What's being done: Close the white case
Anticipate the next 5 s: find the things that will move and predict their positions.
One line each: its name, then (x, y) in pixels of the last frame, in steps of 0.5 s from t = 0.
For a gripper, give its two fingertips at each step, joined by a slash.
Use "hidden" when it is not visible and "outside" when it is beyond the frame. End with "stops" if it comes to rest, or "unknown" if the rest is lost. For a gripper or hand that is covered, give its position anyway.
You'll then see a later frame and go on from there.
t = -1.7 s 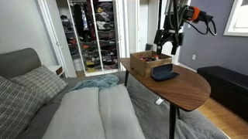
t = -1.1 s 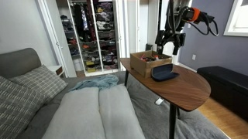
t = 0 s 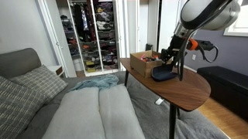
gripper: (171, 67)/(163, 67) (165, 65)/(164, 65) (163, 64)/(163, 64) (163, 65)/(163, 65) (163, 66)/(162, 66) (163, 66)/(163, 66) (163, 66)/(163, 66) (170, 68)/(170, 68) (176, 77)/(176, 77) (172, 80)/(172, 80) (171, 81)/(170, 81)

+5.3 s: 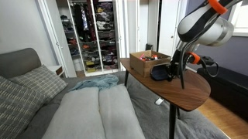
gripper: (169, 81)/(169, 81) (173, 81)/(173, 81) (168, 68)/(168, 68) (163, 61)/(163, 61) (160, 63)/(160, 63) (160, 63)/(160, 63) (160, 63)/(160, 63) (161, 64)/(161, 64) (162, 65)/(162, 65) (165, 68)/(165, 68) (167, 72)/(167, 72)

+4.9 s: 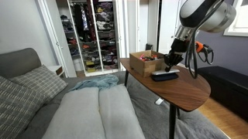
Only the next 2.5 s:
gripper: (167, 71)/(167, 71) (168, 74)/(167, 74) (170, 69)/(170, 69) (179, 61)/(173, 61) (189, 49)/(177, 49) (196, 42)/(181, 43)

